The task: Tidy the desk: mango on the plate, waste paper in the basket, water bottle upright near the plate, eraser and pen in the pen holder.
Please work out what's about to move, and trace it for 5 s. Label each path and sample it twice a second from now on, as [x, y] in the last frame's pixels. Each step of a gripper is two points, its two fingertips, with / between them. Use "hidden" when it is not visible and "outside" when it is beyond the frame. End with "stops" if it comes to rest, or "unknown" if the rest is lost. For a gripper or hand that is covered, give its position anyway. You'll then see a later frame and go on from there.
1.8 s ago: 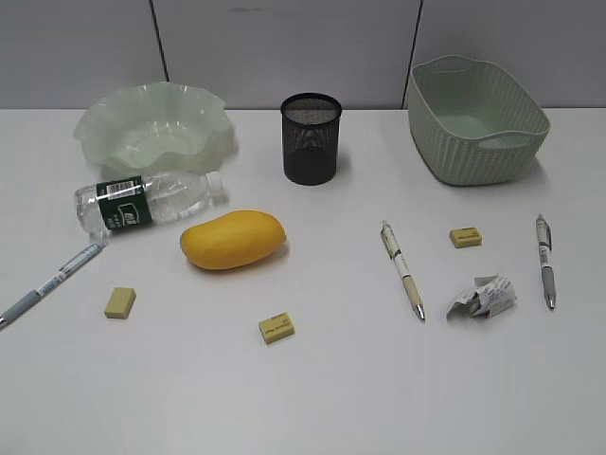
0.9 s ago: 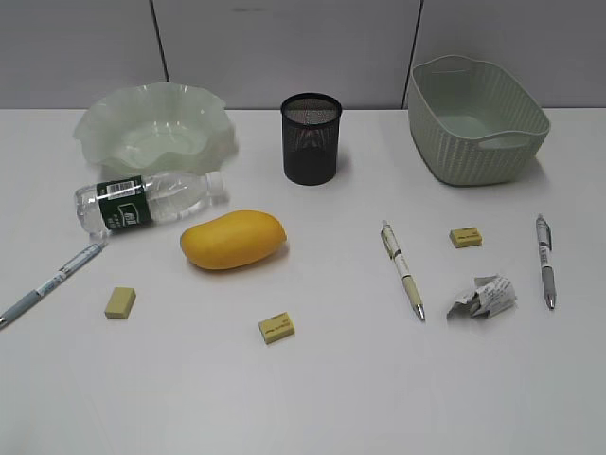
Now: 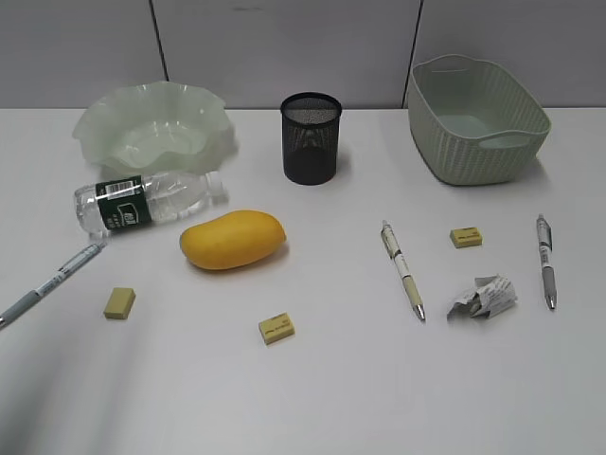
yellow mango: [233, 240] [233, 240] [233, 240] [233, 240] [234, 238] [238, 234] [242, 230] [212, 181] [160, 102] [130, 66] [138, 106]
robot's left gripper: outside [69, 138]/[117, 148] [140, 186]/[175, 214] [172, 203]/[200, 236] [187, 213]/[212, 249] [196, 232]/[219, 267] [201, 237]/[222, 265] [203, 189]/[227, 217] [128, 95]/[162, 115] [94, 90]/[133, 99] [110, 131]/[148, 136]

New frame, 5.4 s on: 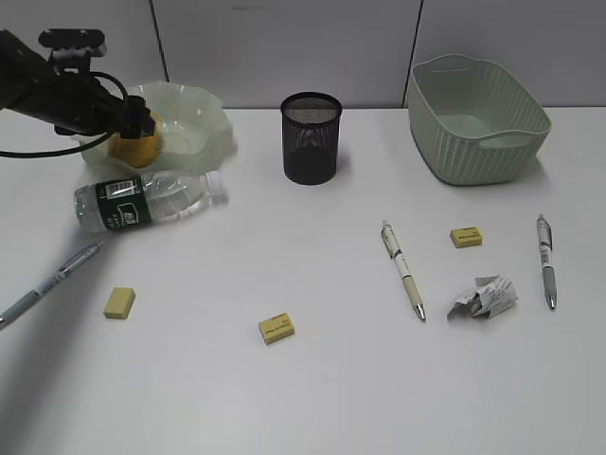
robot's left gripper: [106, 125]/[151, 127] [116, 84]/[157, 87] [72, 104]/[113, 108] [8, 114]/[49, 117] outside/[10, 242] outside outside outside stops

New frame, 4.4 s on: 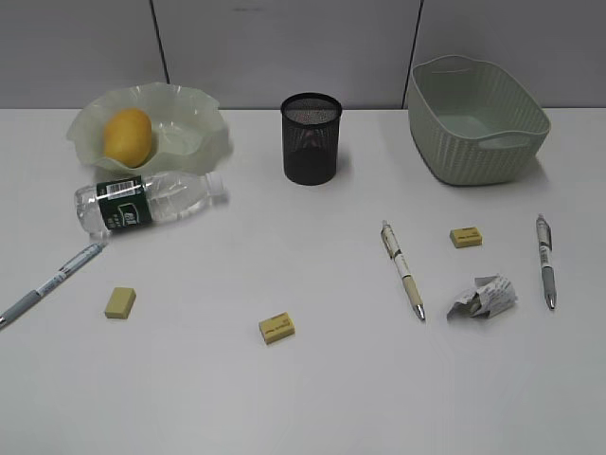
crumpled waste paper: [484, 298] [484, 298] [484, 298] [484, 298] [478, 298] [473, 300] [477, 259] [486, 90] [505, 13] [480, 107] [487, 131]
robot's right gripper: outside outside [604, 220]/outside [494, 279]/[549, 289] [458, 276]/[511, 293] [466, 287]/[491, 295] [477, 278]/[491, 280] [490, 82]/[501, 82] outside [476, 88]/[501, 86] [477, 44]/[529, 43]

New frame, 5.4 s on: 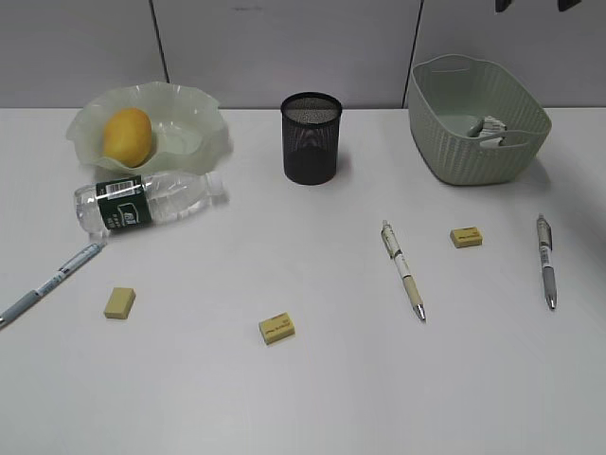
robot's left gripper: outside outside outside outside outside outside outside outside [50, 106]/[85, 117] [137, 148]/[166, 163] [140, 164]/[161, 186]
robot's right gripper: [505, 2]/[560, 2] [527, 30]/[589, 32] [580, 113]/outside outside outside stops

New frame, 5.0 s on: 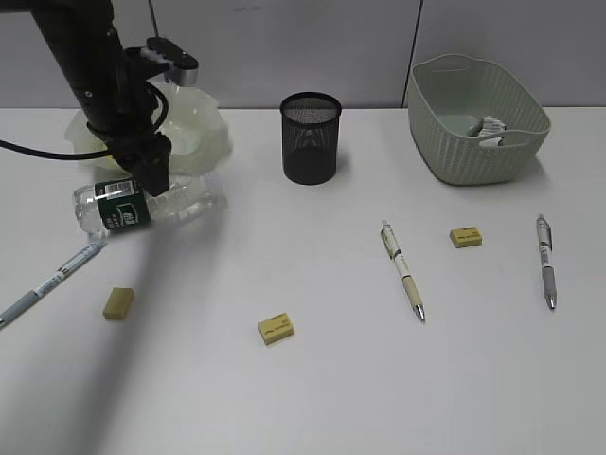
clear water bottle with green label: [146, 200] [146, 200] [144, 202] [144, 208] [145, 206] [144, 195] [104, 125] [70, 86] [50, 108] [40, 121] [37, 135]
robot's left gripper: [138, 165]/[159, 188] [143, 169]/[159, 195] [144, 174]/[158, 200] [144, 181]/[157, 209] [147, 203]/[161, 231] [147, 187]/[161, 211] [127, 106]/[154, 117] [64, 83]/[95, 82] [28, 114]/[66, 118] [35, 116]/[72, 123] [25, 136]/[67, 151]

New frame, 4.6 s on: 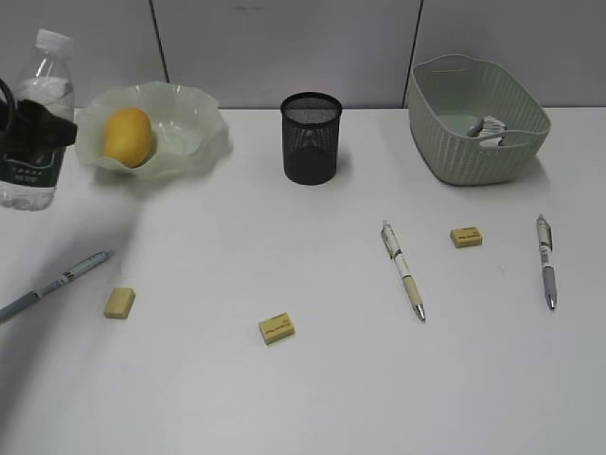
clear water bottle with green label: [38, 123] [37, 139] [35, 155] [41, 151] [45, 158] [49, 170] [54, 180] [55, 187] stops
robot's left gripper: [24, 120]/[63, 130] [33, 151]/[75, 164] [11, 166]/[57, 176] [36, 138]/[84, 137] [23, 153]/[70, 147] [39, 176]/[83, 171] [40, 177]/[84, 170] [38, 191]/[93, 182] [34, 204]/[91, 196] [11, 194]/[73, 189] [55, 201]/[106, 206]

